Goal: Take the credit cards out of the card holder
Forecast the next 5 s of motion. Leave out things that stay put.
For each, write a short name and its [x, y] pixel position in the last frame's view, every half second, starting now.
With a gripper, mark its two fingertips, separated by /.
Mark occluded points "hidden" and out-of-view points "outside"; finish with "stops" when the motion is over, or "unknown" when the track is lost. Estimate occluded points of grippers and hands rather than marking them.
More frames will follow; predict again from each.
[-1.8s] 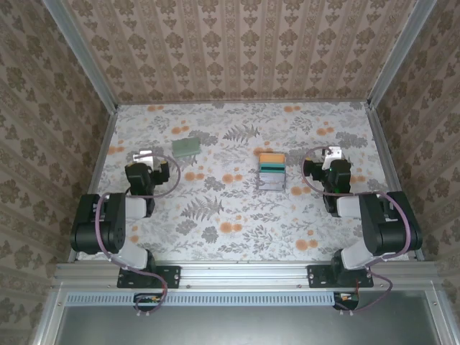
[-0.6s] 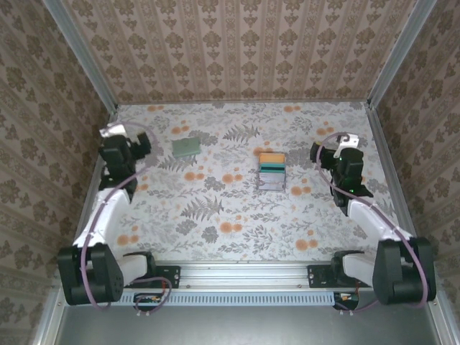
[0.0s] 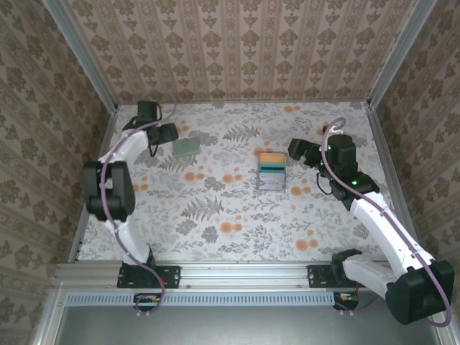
green card holder: [186, 147] [187, 147] [194, 170] [210, 200] [223, 216] [226, 217] [226, 217] [226, 217] [224, 215] [224, 210] [225, 209]
robot's left gripper: [154, 139]/[171, 135] [175, 137]/[189, 135] [189, 157]/[200, 156] [201, 194]/[214, 191] [213, 215]/[231, 208] [212, 207]/[227, 212] [215, 211]/[225, 217] [217, 213]/[225, 218] [221, 213]/[221, 213] [217, 204]/[217, 204] [217, 210]/[217, 210]
robot's right gripper: [295, 142]/[318, 149] [283, 154]/[309, 158] [278, 158]/[304, 161] [269, 161]/[293, 162] [259, 171]/[283, 170] [254, 183]/[278, 181] [274, 191]/[299, 192] [275, 193]/[301, 195] [274, 194]/[299, 196] [261, 196]/[286, 196] [231, 204]/[250, 204]

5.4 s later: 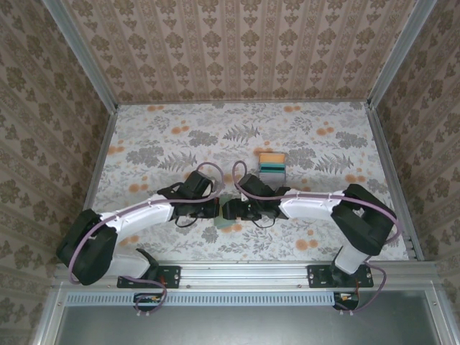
green card holder: [225, 211] [217, 209] [214, 210] [215, 212] [216, 211] [222, 208] [226, 206] stops
robot's left gripper: [217, 211]/[217, 211] [210, 209]/[210, 209] [209, 209]/[209, 209] [210, 212]/[210, 212] [211, 210]/[211, 210] [210, 209]/[210, 209] [200, 205]/[201, 205] [209, 207]/[216, 204] [215, 206]/[224, 202] stops
robot's right gripper: [225, 215]/[238, 215] [227, 217]/[237, 218] [228, 213]/[241, 215] [216, 211]/[228, 215] [213, 212]/[224, 215] [215, 212]/[219, 213] [228, 211]/[231, 212] stops

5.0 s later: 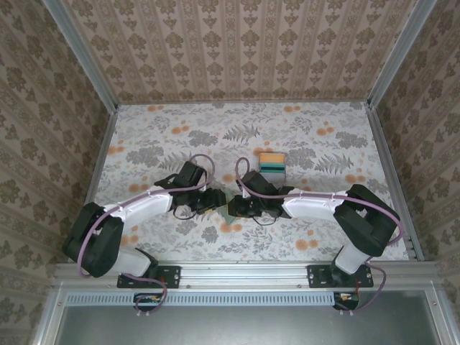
robot's left gripper: [215, 208]/[225, 204] [212, 210]/[219, 207] [212, 213]/[218, 210] [214, 204]/[223, 201] [216, 209]/[227, 205] [219, 212]/[227, 210] [226, 210]/[227, 210] [212, 213]/[212, 213] [208, 206]/[208, 206] [214, 208]/[223, 205] [220, 217]/[225, 215]
robot's right gripper: [228, 211]/[231, 211] [227, 211]/[232, 212] [233, 212]/[234, 212] [232, 212]/[233, 212] [230, 209]/[232, 210] [232, 211]/[234, 211] [233, 211]/[235, 212] [236, 205]/[237, 205] [238, 207]/[242, 207] stops

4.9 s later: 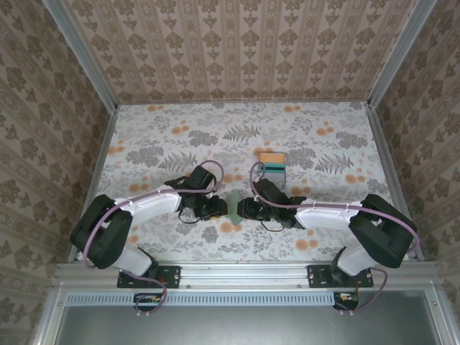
robot's left gripper: [220, 216]/[226, 214] [222, 212]/[222, 212] [226, 201]/[226, 201] [227, 203]/[227, 203] [224, 205]/[224, 205] [216, 207]/[216, 207] [214, 206]/[214, 206] [207, 194]/[222, 193] [224, 210]/[238, 209] [230, 210]/[243, 210] [231, 206]/[244, 207]
robot's right gripper: [238, 210]/[243, 211] [237, 210]/[246, 212] [236, 208]/[251, 210] [233, 206]/[248, 208] [246, 206]/[253, 208] [256, 214]/[260, 215] [259, 217]/[263, 217] stops

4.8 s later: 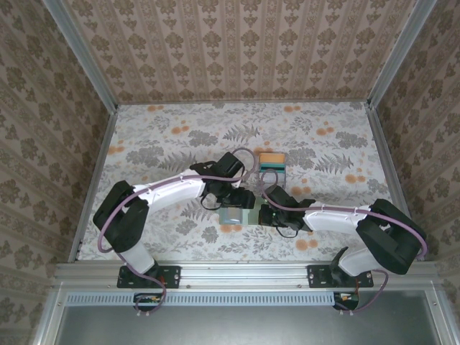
robot's left gripper: [239, 206]/[251, 207] [225, 210]/[238, 209] [226, 213]/[239, 213] [234, 210]/[246, 211] [250, 210]/[262, 211] [247, 206]/[261, 207] [225, 209]/[239, 208] [229, 210]/[242, 210] [230, 213]/[244, 213] [235, 213]/[249, 213] [247, 204]/[261, 205]
robot's right gripper: [261, 217]/[262, 217] [261, 217]/[262, 217] [261, 217]/[262, 217] [261, 217]/[262, 217] [268, 208]/[273, 209] [272, 209]/[277, 211] [264, 208]/[271, 210] [266, 214]/[271, 215] stops

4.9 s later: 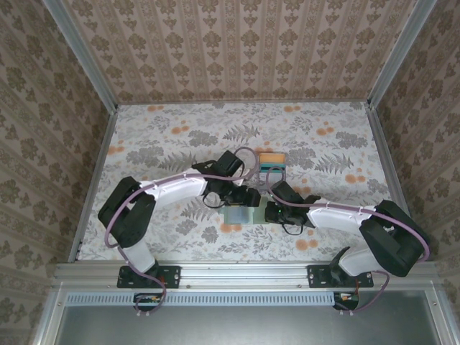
robot's left gripper: [243, 205]/[257, 206] [251, 207]/[265, 208] [231, 201]/[245, 200] [226, 210]/[239, 208] [227, 213]/[241, 210] [231, 212]/[244, 210] [236, 210]/[250, 208] [237, 210]/[252, 208] [232, 207]/[248, 206] [219, 202]/[234, 199] [210, 201]/[224, 196]
robot's right gripper: [267, 215]/[269, 216] [269, 211]/[273, 212] [265, 212]/[273, 213] [264, 213]/[269, 214] [264, 213]/[269, 214] [264, 213]/[269, 214] [264, 213]/[269, 214] [264, 213]/[269, 214] [263, 213]/[269, 214] [264, 200]/[274, 201] [240, 201]/[254, 201]

